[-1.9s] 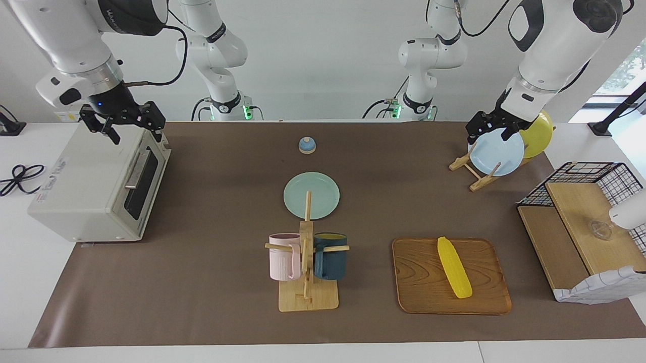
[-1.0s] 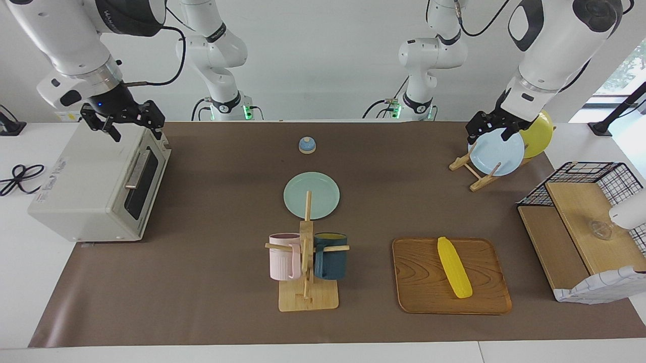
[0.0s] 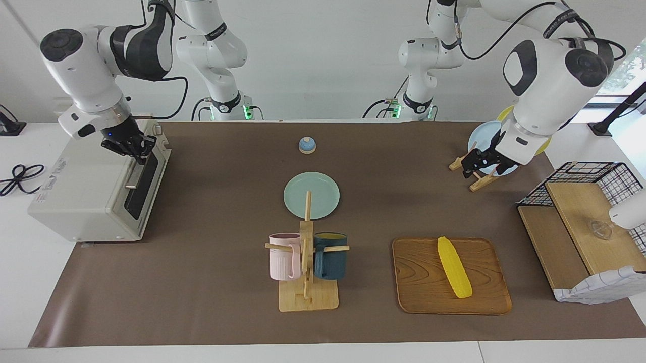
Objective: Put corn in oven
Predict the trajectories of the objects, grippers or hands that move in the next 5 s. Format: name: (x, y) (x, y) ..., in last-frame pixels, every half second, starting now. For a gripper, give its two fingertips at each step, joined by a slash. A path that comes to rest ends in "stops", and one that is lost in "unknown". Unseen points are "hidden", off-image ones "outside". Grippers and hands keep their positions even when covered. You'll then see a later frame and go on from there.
yellow corn cob: (454, 267) (454, 267) (454, 267) (454, 267) (451, 264) (425, 244) (354, 194) (313, 180) (304, 182) (309, 187) (314, 194)
toaster oven glass door: (144, 184) (144, 184) (144, 184) (144, 184) (145, 184) (149, 184) (160, 186) (170, 192) (173, 194) (177, 198) (178, 199)
robot's left gripper: (465, 196)/(495, 192) (455, 250)/(484, 245) (437, 265)/(465, 263) (438, 265)/(464, 265) (441, 264)/(457, 265) (411, 242)/(429, 241) (347, 193)/(364, 192) (303, 176)/(318, 176) (293, 180)/(308, 180) (295, 183)/(310, 182) (302, 189)/(316, 189)
robot's right gripper: (139, 162)/(139, 162) (140, 162)/(141, 162) (137, 161)/(138, 161) (137, 161)/(137, 161) (139, 162)/(139, 162) (151, 164)/(152, 164) (176, 176)/(177, 176) (196, 194)/(196, 194) (201, 199)/(201, 199) (205, 204)/(205, 204) (216, 204)/(216, 204)

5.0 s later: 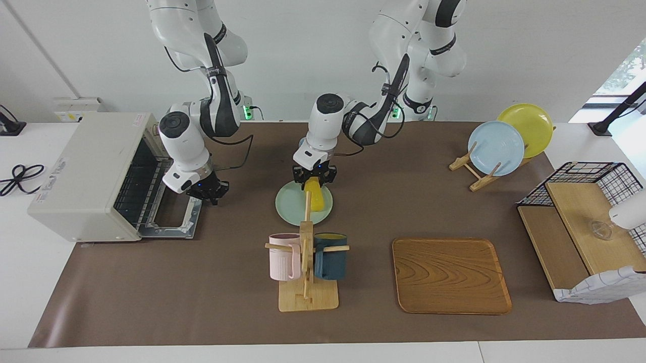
yellow corn cob: (314, 194) (317, 196) (315, 206) (310, 211) (309, 209) (309, 206) (307, 206) (308, 206) (307, 206) (301, 203) (292, 198)
pale green plate: (304, 203) (302, 202) (302, 202) (302, 202) (302, 202) (302, 202) (302, 202) (302, 202) (302, 202) (298, 200) (291, 197)
robot's left gripper: (301, 189)/(316, 189) (304, 192)/(319, 190) (301, 207)/(316, 205) (295, 208)/(320, 205) (301, 202)/(328, 198) (345, 183)/(374, 179) (452, 166)/(481, 163) (471, 138)/(502, 136) (471, 130)/(502, 128) stops
robot's right gripper: (214, 204)/(214, 204) (216, 205)/(216, 205) (203, 204)/(220, 202) (193, 200)/(224, 197) (194, 200)/(224, 197) (203, 199)/(234, 196) (258, 185)/(288, 185) (317, 185)/(343, 187) (318, 200)/(336, 201) (324, 198)/(330, 199) (325, 197)/(326, 197)

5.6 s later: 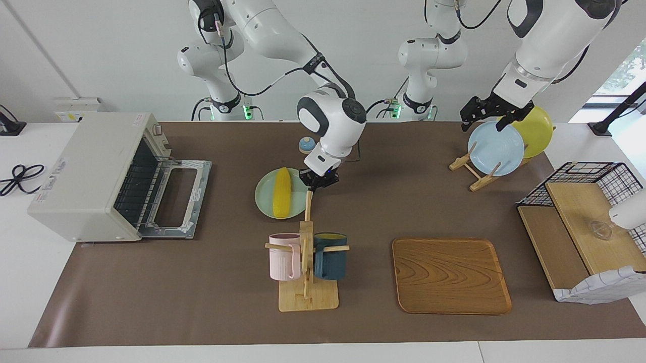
yellow corn cob: (282, 193) (219, 193) (170, 191) (142, 192) (132, 194) (130, 194) (132, 193) (138, 191) stops
pale green plate: (284, 194) (221, 193) (173, 191) (147, 191) (137, 193) (135, 193) (134, 193) (136, 193) (139, 192) stops
robot's right gripper: (307, 193)/(308, 193) (244, 195)/(245, 195) (199, 187)/(200, 187) (176, 188)/(177, 188) (167, 189)/(168, 189) (161, 190)/(162, 190) (162, 191)/(166, 191) (161, 192)/(167, 192) (183, 191)/(187, 191) (213, 203)/(213, 203) (213, 205)/(214, 205)

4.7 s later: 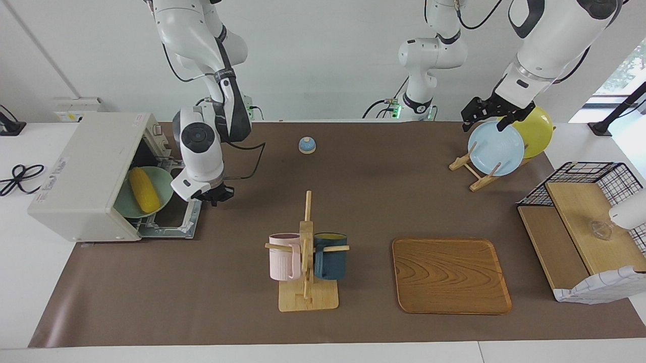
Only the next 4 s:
yellow corn cob: (143, 190) (143, 190) (143, 190) (135, 188) (125, 189) hidden hidden hidden hidden
pale green plate: (143, 192) (143, 192) (143, 192) (135, 190) (124, 190) hidden hidden hidden hidden
toaster oven glass door: (178, 199) (178, 199) (177, 198) (168, 191) (155, 185) (147, 184) stops
robot's right gripper: (214, 206)/(214, 206) (211, 204)/(212, 204) (205, 201)/(205, 201) (199, 193)/(199, 193) (163, 172)/(164, 172) (142, 166)/(142, 166) (137, 152)/(138, 152) (143, 145)/(160, 143) (134, 139)/(172, 137)

